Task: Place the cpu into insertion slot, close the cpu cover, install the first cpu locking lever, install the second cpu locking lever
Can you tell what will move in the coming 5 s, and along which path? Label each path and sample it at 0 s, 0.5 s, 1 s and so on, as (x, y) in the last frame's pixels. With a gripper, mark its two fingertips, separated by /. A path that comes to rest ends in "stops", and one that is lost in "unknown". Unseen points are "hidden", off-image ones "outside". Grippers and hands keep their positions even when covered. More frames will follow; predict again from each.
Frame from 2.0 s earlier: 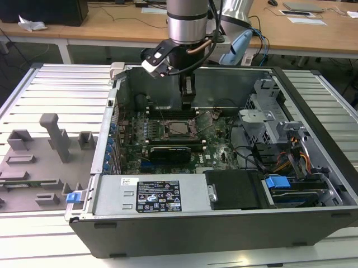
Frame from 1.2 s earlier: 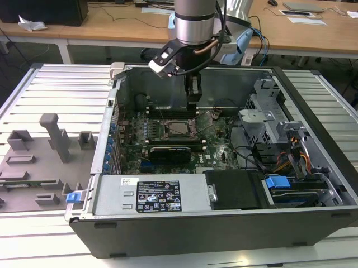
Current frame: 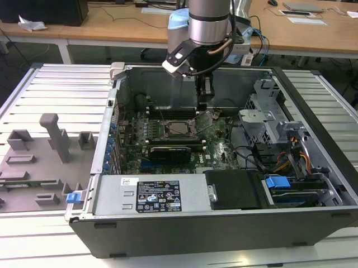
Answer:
metal CPU socket cover: (203, 122) (203, 122) (203, 122) (203, 122) (203, 122) (202, 122) (200, 121) (200, 120) (199, 120) (197, 120) (195, 119)
gripper: (202, 110)/(202, 110) (213, 112)/(213, 112) (219, 115)/(218, 115) (220, 118)/(220, 118) (220, 120)/(220, 120) (215, 120)/(215, 120) (212, 119)/(212, 119) (211, 119)/(211, 119) (210, 119)/(210, 119) (208, 119)/(208, 119) (206, 119)/(206, 119)

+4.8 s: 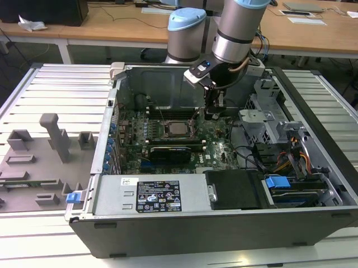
metal CPU socket cover: (196, 119) (194, 119) (192, 120) (188, 122) (184, 125) (181, 127) stops
gripper: (207, 119)/(207, 119) (205, 119)/(205, 119) (203, 119)/(203, 119) (201, 119)/(201, 119) (198, 118)/(198, 118) (197, 118)/(197, 118) (194, 119)/(194, 118) (189, 120)/(189, 120) (184, 121)/(184, 121) (181, 123)/(181, 123) (181, 125)/(181, 124)

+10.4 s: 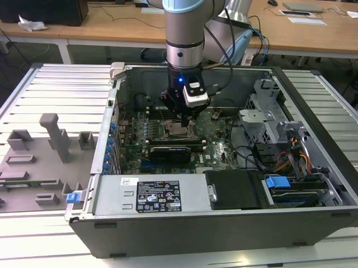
gripper: (186, 126)/(186, 126) (186, 125)/(186, 125) (184, 125)/(183, 125) (184, 125)/(183, 125) (184, 125)/(184, 125) (184, 125)/(184, 125) (182, 127)/(182, 127) (177, 127)/(177, 127) (174, 127)/(174, 127) (171, 128)/(171, 128) (169, 130)/(169, 130)

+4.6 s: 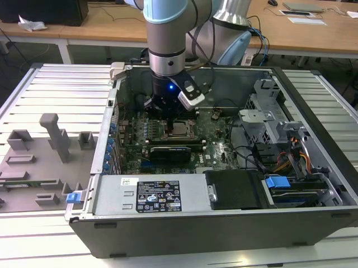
gripper: (171, 129)/(171, 129) (169, 130)/(169, 130) (169, 130)/(169, 131) (170, 130)/(170, 131) (171, 130)/(171, 130) (172, 128)/(171, 128) (172, 126)/(171, 126) (175, 126)/(175, 126) (178, 126)/(178, 126) (180, 125)/(180, 125) (181, 121)/(180, 121)

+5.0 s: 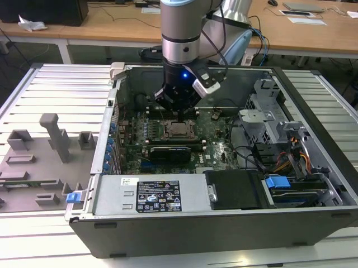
gripper: (181, 121)/(180, 121) (181, 119)/(181, 119) (181, 118)/(181, 118) (181, 118)/(181, 118) (181, 118)/(181, 118) (181, 118)/(180, 118) (179, 118)/(178, 118) (176, 118)/(176, 118) (173, 118)/(173, 118) (171, 118)/(171, 118) (167, 118)/(167, 118)

